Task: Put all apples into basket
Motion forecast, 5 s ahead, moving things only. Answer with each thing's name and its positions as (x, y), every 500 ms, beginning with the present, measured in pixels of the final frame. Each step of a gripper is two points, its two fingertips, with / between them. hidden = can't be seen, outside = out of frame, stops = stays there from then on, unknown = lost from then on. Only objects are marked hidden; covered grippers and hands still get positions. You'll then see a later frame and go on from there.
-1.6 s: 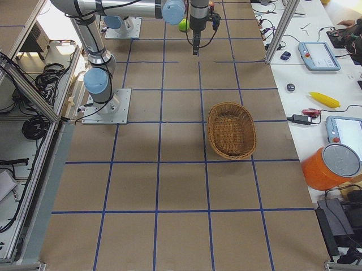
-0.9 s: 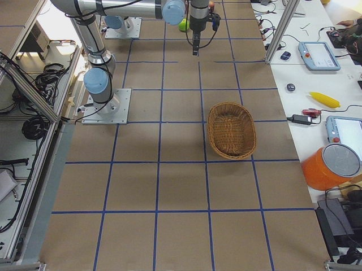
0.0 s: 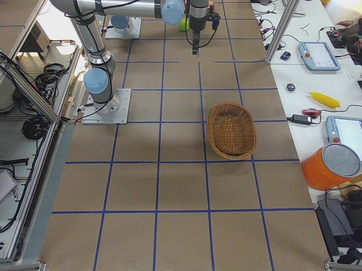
green apple: (184, 25) (184, 25) (184, 25) (185, 25) (192, 28) (193, 44) (194, 58) stops
robot's left gripper: (190, 10)/(188, 17) (186, 16)/(184, 23) (184, 20)/(182, 26) (187, 20)/(185, 25) (193, 24)/(195, 30) (193, 44)/(198, 49) (192, 54)/(198, 59) (197, 37)/(201, 44) (194, 9)/(194, 17) outside/(184, 4) outside
robot's right gripper: (195, 43)/(195, 54) (195, 43)/(195, 54) (197, 43)/(196, 55) (198, 44)/(198, 56) (198, 45)/(198, 56) (200, 46)/(199, 58) (201, 51)/(201, 63) (202, 54)/(202, 65) (204, 48)/(204, 59) (200, 46)/(200, 56) (197, 49)/(197, 59)

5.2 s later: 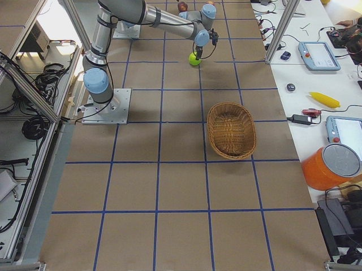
green apple: (195, 59) (195, 59) (198, 64) (202, 71) (206, 77) (213, 107) (221, 134) (227, 138) (230, 142) (230, 144) (230, 146)
dark red apple: (183, 7) (183, 7) (184, 7) (187, 7) (189, 6) (193, 19) (196, 33) (197, 48) (197, 57) stops
robot's left gripper: outside/(178, 0) (186, 0)/(178, 3) (187, 4)/(179, 7) (188, 5)/(181, 8) (191, 4)/(187, 8) (193, 14)/(191, 19) (196, 31)/(197, 37) (194, 51)/(198, 57) (197, 51)/(202, 57) (203, 33)/(206, 39) (202, 6)/(202, 13)
robot's right gripper: (197, 50)/(197, 60) (196, 54)/(196, 63) (195, 56)/(195, 64) (200, 54)/(199, 62) (208, 73)/(207, 83) (216, 111)/(218, 123) (222, 130)/(226, 142) (228, 135)/(232, 147) (228, 137)/(233, 149) (226, 132)/(231, 146) (218, 90)/(223, 103)

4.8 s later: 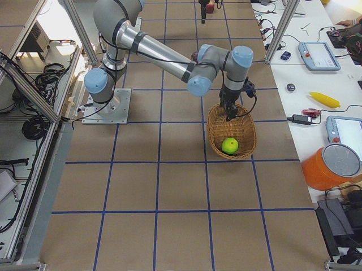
dark red apple: (197, 57) (197, 57) (197, 57) (197, 57) (197, 57) (200, 61) (203, 66) (207, 72) (216, 99) (224, 121) (226, 129)
red-yellow apple: (210, 7) hidden hidden hidden (210, 7) hidden hidden hidden hidden (196, 60) hidden
robot's left gripper: (203, 16)/(203, 23) outside/(203, 2) outside (211, 1)/(209, 6) (210, 3)/(209, 8) (205, 3)/(204, 7) (200, 12)/(200, 17) (199, 29)/(202, 34) (192, 48)/(197, 53) (192, 54)/(200, 59) (197, 37)/(204, 43)
robot's right gripper: (222, 109)/(228, 122) (213, 66)/(215, 80) (201, 44)/(203, 56) (198, 45)/(200, 55) (196, 49)/(198, 60) (198, 52)/(200, 62) (202, 52)/(203, 61) (211, 70)/(210, 80) (221, 107)/(220, 118) (230, 123)/(229, 134) (230, 124)/(229, 136)

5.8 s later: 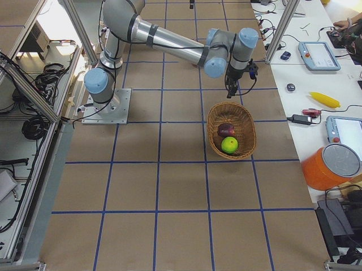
red-yellow apple: hidden hidden (196, 60) (197, 59) (199, 59) (201, 58) (210, 75) (220, 97) (226, 111) (226, 115) (227, 117)
robot's left gripper: (192, 1)/(192, 8) outside outside outside outside outside stops
robot's right gripper: (227, 85)/(228, 97) (215, 52)/(215, 63) (203, 49)/(202, 58) (199, 53)/(198, 62) (196, 57)/(196, 65) (200, 56)/(199, 64) (213, 60)/(211, 68) (224, 88)/(223, 98) (229, 110)/(229, 120) (227, 112)/(227, 123) (227, 108)/(227, 121)

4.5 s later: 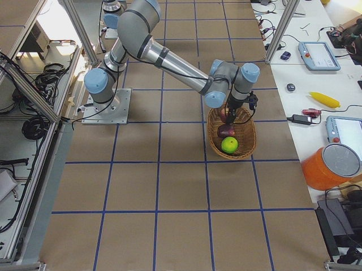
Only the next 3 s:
robot's right gripper: (227, 112)/(227, 123) (227, 108)/(227, 121) (218, 76)/(219, 88) (199, 47)/(199, 59) (195, 42)/(194, 54) stops

